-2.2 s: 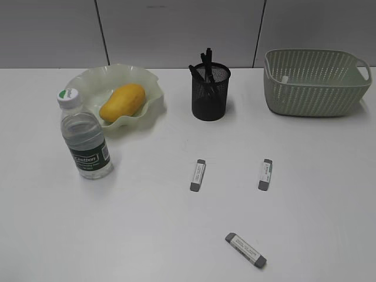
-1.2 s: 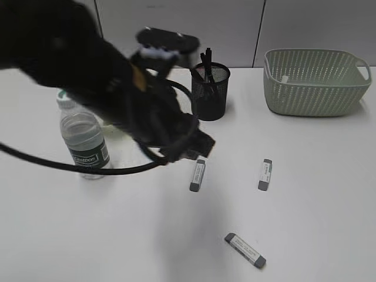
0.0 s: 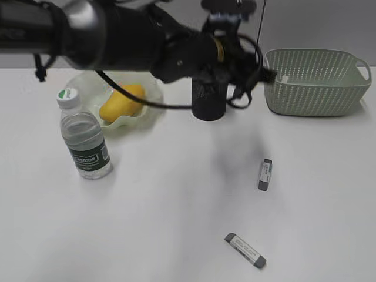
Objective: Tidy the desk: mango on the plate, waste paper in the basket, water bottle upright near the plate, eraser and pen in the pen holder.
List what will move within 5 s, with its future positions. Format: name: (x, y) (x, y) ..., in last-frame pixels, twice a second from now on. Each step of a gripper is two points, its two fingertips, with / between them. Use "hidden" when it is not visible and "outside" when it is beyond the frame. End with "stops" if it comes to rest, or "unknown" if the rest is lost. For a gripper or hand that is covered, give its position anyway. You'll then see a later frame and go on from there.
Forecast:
robot's left gripper: (245, 68)/(252, 70) (212, 34)/(218, 35) (204, 37)/(223, 40) (112, 52)/(122, 56) outside outside stops
robot's right gripper: outside outside outside outside outside outside (348, 201)/(368, 191) (240, 230)/(254, 219) (231, 235)/(245, 223) (228, 243)/(242, 228) (227, 245)/(239, 231)

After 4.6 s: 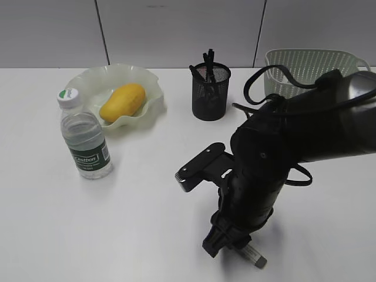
grey and white eraser: (246, 250) (246, 250) (212, 139) (211, 100) (210, 77) (209, 79) (209, 80) hidden hidden hidden hidden
robot's left gripper: outside outside outside outside outside outside outside outside (71, 67)/(79, 71) (211, 130)/(237, 144) (249, 148)/(277, 159)
robot's right gripper: (227, 242)/(241, 226) (228, 244)/(239, 232) (203, 115)/(210, 111) (215, 27)/(223, 25) (206, 45)/(221, 41) (280, 72)/(296, 66) outside outside stops

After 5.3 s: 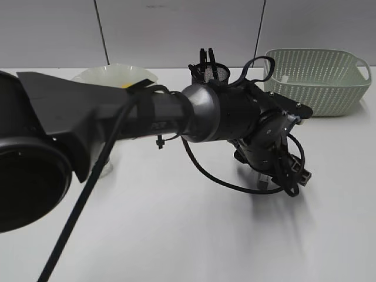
grey and white eraser: (266, 175) (271, 156) hidden (209, 72) (208, 77) (208, 80) stops
robot's left gripper: (260, 162)/(285, 176) (270, 156)/(277, 160) (218, 29)/(224, 29) (219, 44)/(225, 45) (204, 42)/(221, 44) (121, 23)/(138, 28) outside stops

